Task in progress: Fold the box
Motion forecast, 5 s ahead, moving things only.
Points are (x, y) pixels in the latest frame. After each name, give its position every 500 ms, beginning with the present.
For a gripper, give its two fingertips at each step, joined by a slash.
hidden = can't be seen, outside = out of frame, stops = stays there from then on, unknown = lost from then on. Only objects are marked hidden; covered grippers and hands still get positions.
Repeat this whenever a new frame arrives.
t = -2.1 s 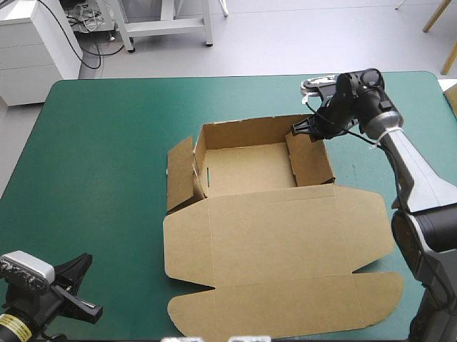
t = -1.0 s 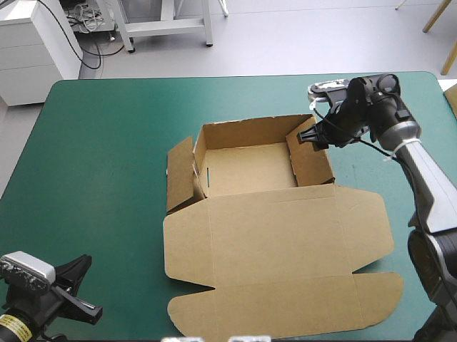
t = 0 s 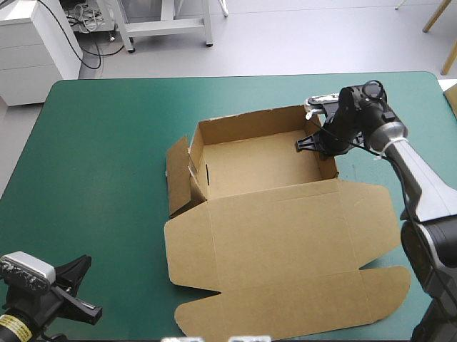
brown cardboard box: (280, 227) (287, 212) (294, 197) (296, 194) (297, 194) (296, 197) (296, 199) (294, 201) (291, 201) (289, 201) (287, 199)
left gripper: (85, 256)/(90, 259) (83, 254)/(98, 260) (81, 252)/(106, 262) (84, 221)/(113, 230) (87, 183)/(120, 190) (115, 173)/(136, 179) (143, 163)/(152, 169) (168, 154)/(168, 160) (180, 152)/(180, 159) (182, 149)/(182, 156) (189, 146)/(189, 152)
right gripper: (323, 156)/(329, 155) (346, 143)/(353, 142) (369, 131)/(377, 129) (374, 129)/(382, 127) (374, 130)/(383, 128) (369, 129)/(378, 127) (364, 128)/(373, 126) (358, 126)/(366, 125) (347, 124)/(355, 122) (342, 125)/(349, 123) (339, 124)/(347, 123)

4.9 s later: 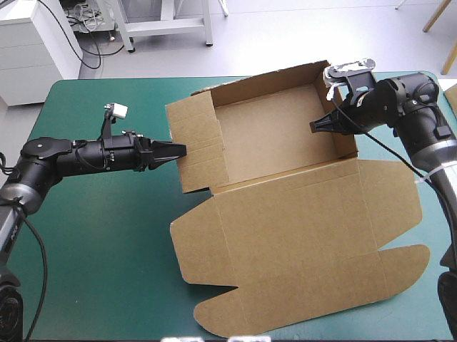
brown cardboard box: (288, 200) (280, 195) (257, 207) (246, 210) (246, 215) (246, 220) stops
left gripper: (186, 147)/(186, 153) (200, 142)/(200, 149) (172, 145)/(176, 148) (161, 148)/(166, 149) (167, 150)/(173, 151) (178, 155)/(184, 155) (174, 152)/(188, 154) (171, 149)/(192, 152) (162, 127)/(188, 130) (142, 95)/(164, 99) (116, 170)/(134, 177)
right gripper: (341, 125)/(348, 123) (335, 123)/(342, 121) (301, 130)/(309, 129) (293, 135)/(300, 134) (292, 142)/(299, 141) (295, 153)/(302, 152) (292, 150)/(305, 148) (288, 148)/(309, 143) (295, 128)/(319, 125) (304, 119)/(329, 116) (295, 132)/(317, 129)

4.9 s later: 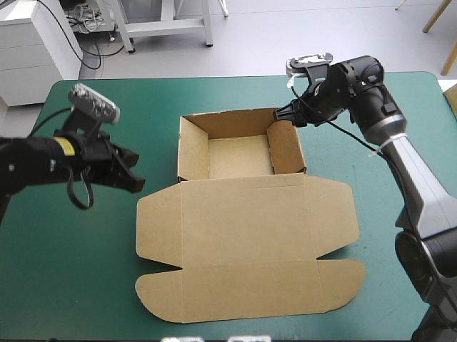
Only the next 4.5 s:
brown cardboard box: (246, 219) (247, 219) (272, 214) (381, 191) (398, 195) stops
left gripper: (116, 150)/(136, 157) (114, 240)/(127, 243) (118, 256)/(124, 259) stops
right gripper: (296, 127)/(320, 124) (289, 148)/(307, 144) (312, 147)/(318, 145) (445, 150)/(451, 150) outside outside (401, 121)/(431, 121) (380, 193)/(410, 193) (378, 223)/(408, 221) (376, 252)/(407, 249)

